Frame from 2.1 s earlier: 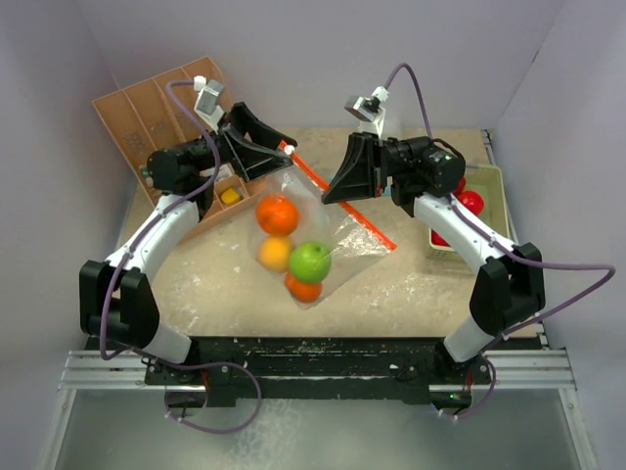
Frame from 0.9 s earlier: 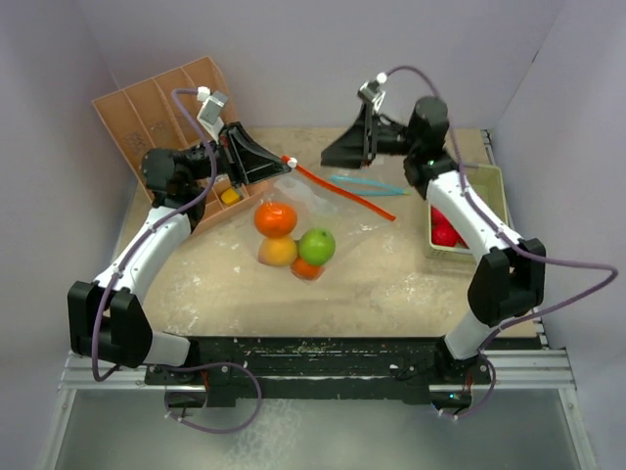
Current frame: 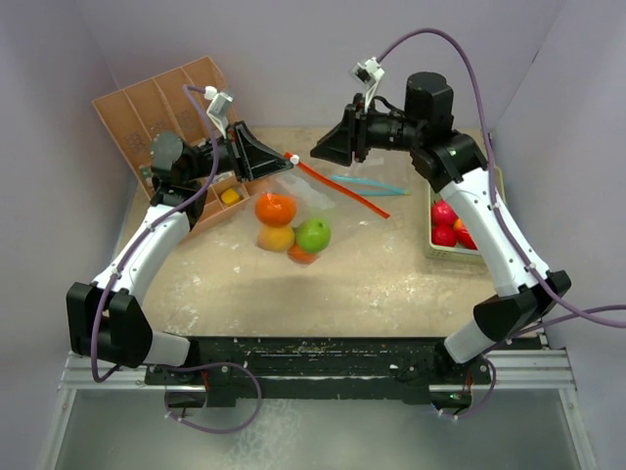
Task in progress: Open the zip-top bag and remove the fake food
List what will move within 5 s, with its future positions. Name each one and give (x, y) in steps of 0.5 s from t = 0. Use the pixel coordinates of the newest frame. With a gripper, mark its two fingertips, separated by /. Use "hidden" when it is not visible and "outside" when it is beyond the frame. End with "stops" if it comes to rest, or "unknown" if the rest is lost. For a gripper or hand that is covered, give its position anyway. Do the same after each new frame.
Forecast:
clear zip-top bag with orange zipper: (315, 208) (309, 199) (309, 204) (309, 202) (312, 201) (314, 198) (309, 184) (369, 188) (339, 194) (350, 204) (339, 201)
green apple: (313, 235) (307, 220) (306, 227) (308, 223) (310, 223) (314, 220) (316, 206) (374, 212) (337, 224) (353, 226) (344, 226)
orange fruit: (275, 210) (271, 203) (271, 207) (271, 205) (273, 203) (273, 199) (270, 185) (354, 171) (303, 186) (319, 189) (304, 194)
orange fruit: (303, 248) (297, 230) (296, 241) (297, 236) (300, 234) (307, 234) (315, 222) (381, 230) (336, 246) (360, 248) (350, 248)
yellow peach: (276, 236) (271, 224) (270, 231) (271, 228) (274, 225) (278, 224) (282, 209) (364, 201) (312, 218) (333, 220) (319, 224)
robot's left gripper: (292, 162)/(292, 162) (292, 163)/(292, 163) (292, 163)/(292, 163) (291, 161)/(291, 161) (290, 161)/(290, 161) (289, 161)/(289, 161) (250, 136)/(250, 136) (210, 121)/(210, 121) (270, 131)/(276, 141) (315, 125)/(316, 134) (314, 136)/(314, 136)
robot's right gripper: (311, 151)/(316, 144) (291, 163)/(296, 154) (289, 164)/(295, 153) (285, 164)/(291, 154) (286, 161)/(287, 159) (292, 162)/(292, 161) (330, 162)/(330, 162) (365, 169)/(365, 169) (353, 173)/(353, 173) (346, 179)/(346, 178) (346, 178)/(346, 177)

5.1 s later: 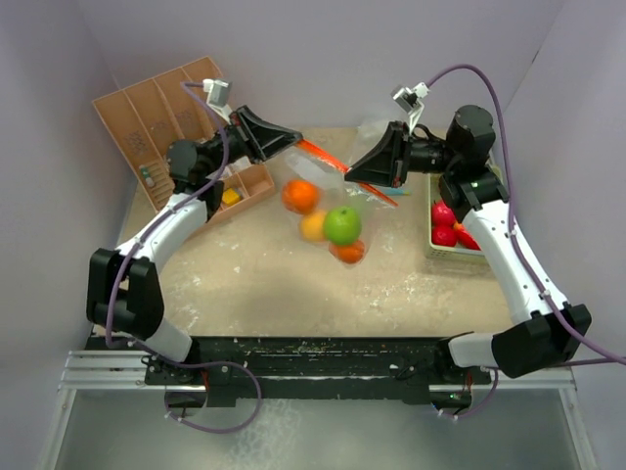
clear zip-top bag with orange zipper: (336, 201) (321, 202) (305, 204) (319, 238) (325, 241) (325, 243) (328, 223) (336, 195) (331, 206) (349, 207) (346, 211)
green apple: (341, 226) (332, 223) (322, 220) (340, 253) (340, 257) (338, 259) (344, 239) (355, 210) (343, 227) (362, 227) (351, 235)
orange fruit: (300, 196) (290, 197) (280, 198) (293, 241) (293, 241) (293, 241) (301, 220) (320, 185) (319, 199) (336, 196) (334, 196)
orange fruit: (347, 248) (330, 240) (313, 232) (336, 276) (335, 278) (333, 279) (343, 256) (357, 221) (340, 241) (370, 237) (362, 243)
yellow peach: (315, 225) (302, 222) (289, 218) (307, 266) (308, 266) (306, 267) (317, 242) (332, 203) (317, 221) (349, 214) (345, 213)
robot's left gripper: (300, 133)/(300, 133) (244, 116)/(244, 116) (298, 156)/(298, 156) (302, 187)/(302, 187) (305, 190)/(305, 190) (306, 193)/(306, 193) (298, 177)/(304, 176) (305, 178)/(317, 174) (328, 196)/(350, 192) (323, 191)/(350, 186) (335, 189)/(350, 186)
robot's right gripper: (346, 175)/(346, 175) (344, 180)/(344, 180) (346, 208)/(346, 208) (349, 214)/(364, 206) (340, 196)/(356, 183) (335, 202)/(335, 202) (334, 194)/(334, 194) (346, 162)/(346, 162) (347, 170)/(347, 170) (346, 176)/(346, 176) (345, 178)/(345, 178)

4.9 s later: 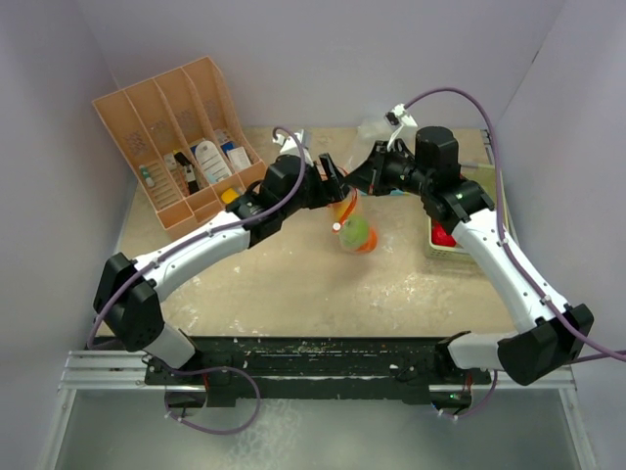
clear zip-top bag with orange zipper: (348, 210) (340, 215) (345, 213) (353, 211) (339, 216) (304, 210) (291, 218) (316, 233) (320, 237) stops
green apple: (354, 233) (343, 240) (350, 235) (358, 235) (341, 239) (298, 236) (274, 243) (306, 258) (308, 255) stops
orange fruit: (335, 194) (329, 204) (329, 203) hidden (325, 205) (313, 201) (293, 213) (320, 224) stops
orange fruit: (364, 239) (355, 254) (363, 246) (375, 239) (357, 247) (298, 255) (265, 264) (283, 266) (283, 259) stops
yellow peach: (346, 211) (340, 222) (342, 220) (350, 224) (336, 227) (304, 225) (280, 234) (295, 244) (295, 238) (294, 232) (296, 230)
robot's left gripper: (330, 189)/(353, 184) (333, 192)/(333, 192) (337, 192)/(352, 189) (354, 211)/(370, 209) (345, 211)/(345, 211) (286, 192)/(286, 192) (275, 200)/(275, 200) (312, 220)/(312, 220) (321, 209)/(321, 209) (303, 207)/(322, 202) (307, 241)/(307, 241)
robot's right gripper: (345, 178)/(345, 178) (346, 180)/(346, 180) (345, 179)/(345, 179) (344, 178)/(344, 178) (348, 181)/(348, 181) (326, 191)/(326, 191) (330, 210)/(330, 210) (362, 195)/(365, 194) (340, 232)/(340, 232) (335, 233)/(335, 233) (335, 234)/(335, 234)

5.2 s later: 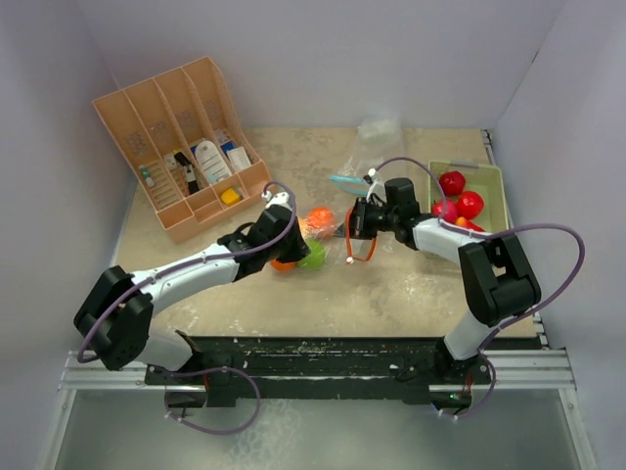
green apple: (311, 255) (314, 249) (323, 240) (325, 240) (331, 234) (353, 223) (408, 189) (443, 177) (443, 182) stops
robot's left gripper: (309, 249)/(309, 249) (300, 257)/(300, 257) (312, 255)/(312, 255) (325, 254)/(325, 254) (328, 255)/(328, 255) (308, 254)/(308, 254) (306, 252)/(306, 252) (309, 240)/(309, 240) (288, 238)/(292, 237) (270, 248)/(280, 244) (270, 250)/(293, 241)
robot's right gripper: (335, 234)/(335, 234) (335, 235)/(335, 235) (328, 237)/(340, 239) (322, 236)/(341, 235) (318, 236)/(332, 234) (337, 221)/(354, 221) (407, 178)/(424, 188) (439, 167)/(458, 181) (447, 160)/(475, 176) (407, 180)/(410, 180) (386, 232)/(386, 232)

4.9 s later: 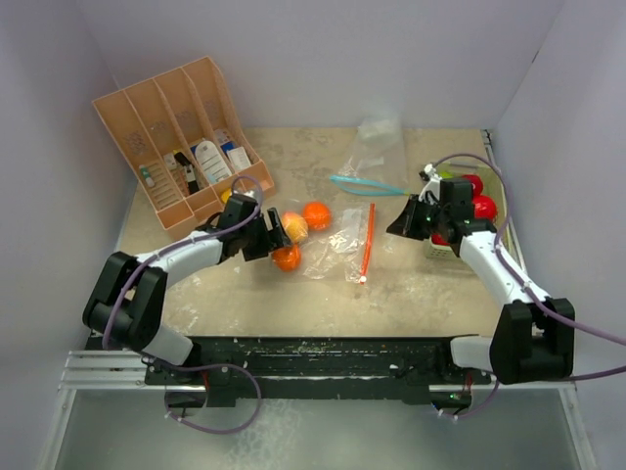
clear zip-top bag with orange zipper: (324, 242) (325, 240) (328, 235) (333, 231) (333, 239) (331, 244) (331, 244) (331, 244) (333, 244) (331, 241) (338, 233)
orange fruit: (316, 215) (317, 213) (324, 212) (334, 215) (338, 220) (335, 221) (334, 221) (335, 222) (338, 222) (337, 221) (345, 215)
orange fruit: (287, 257) (289, 251) (300, 247) (314, 246) (316, 257) (312, 263) (313, 263) (312, 262) (316, 259) (315, 259) (330, 237)
yellow peach: (293, 227) (295, 222) (302, 215) (311, 211) (311, 220) (307, 225) (306, 225) (307, 224) (309, 221) (308, 220) (318, 209)
robot's left gripper: (269, 252)/(291, 243) (280, 235)/(296, 230) (291, 230)/(291, 230) (315, 216)/(315, 216) (301, 243)/(301, 243) (303, 250)/(303, 250) (302, 250)/(302, 250) (300, 249)/(300, 249) (305, 236)/(305, 236) (290, 239)/(303, 237) (316, 200)/(316, 200)
robot's right gripper: (388, 229)/(389, 229) (376, 248)/(376, 248) (365, 241)/(365, 241) (356, 230)/(357, 231) (352, 231)/(358, 233) (334, 238)/(343, 241) (358, 215)/(387, 214) (386, 233)/(386, 233) (359, 233)/(359, 233) (350, 240)/(351, 240) (348, 239)/(348, 239)

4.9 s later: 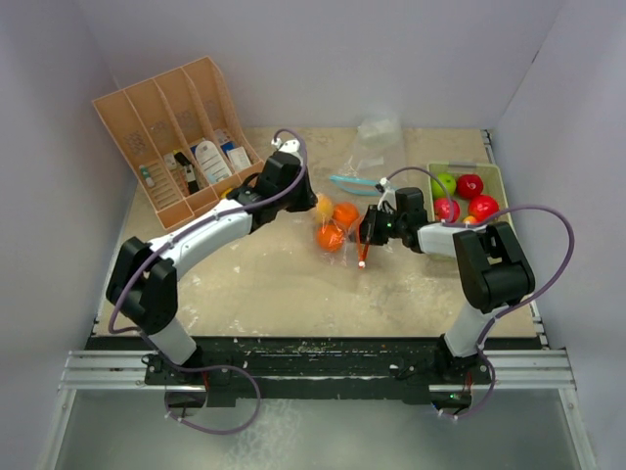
orange fruit: (345, 215) (341, 215) (341, 215) (341, 214) (342, 214) (342, 213) (344, 213) (350, 213) (334, 209) stops
orange fruit: (330, 237) (330, 239) (330, 239) (330, 239) (330, 237) (332, 237) (338, 237) (348, 238) (371, 204) hidden hidden
yellow peach: (320, 208) (309, 213) (311, 211) hidden (311, 212) (310, 213) hidden hidden (302, 210) stops
robot's left gripper: (317, 199)/(317, 199) (292, 199)/(292, 199) (329, 198)/(329, 198) (327, 231)/(327, 231) (323, 231)/(323, 231) (317, 239)/(317, 239) (325, 245)/(325, 245) (337, 252)/(337, 252) (313, 247)/(313, 247) (310, 248)/(310, 248) (312, 243)/(312, 243)
robot's right gripper: (348, 239)/(348, 239) (348, 239)/(348, 239) (347, 241)/(347, 241) (347, 242)/(348, 242) (347, 243)/(349, 244) (347, 243)/(349, 244) (341, 238)/(353, 241) (342, 240)/(354, 242) (364, 206)/(379, 210) (433, 179)/(449, 191) (449, 173)/(475, 191)

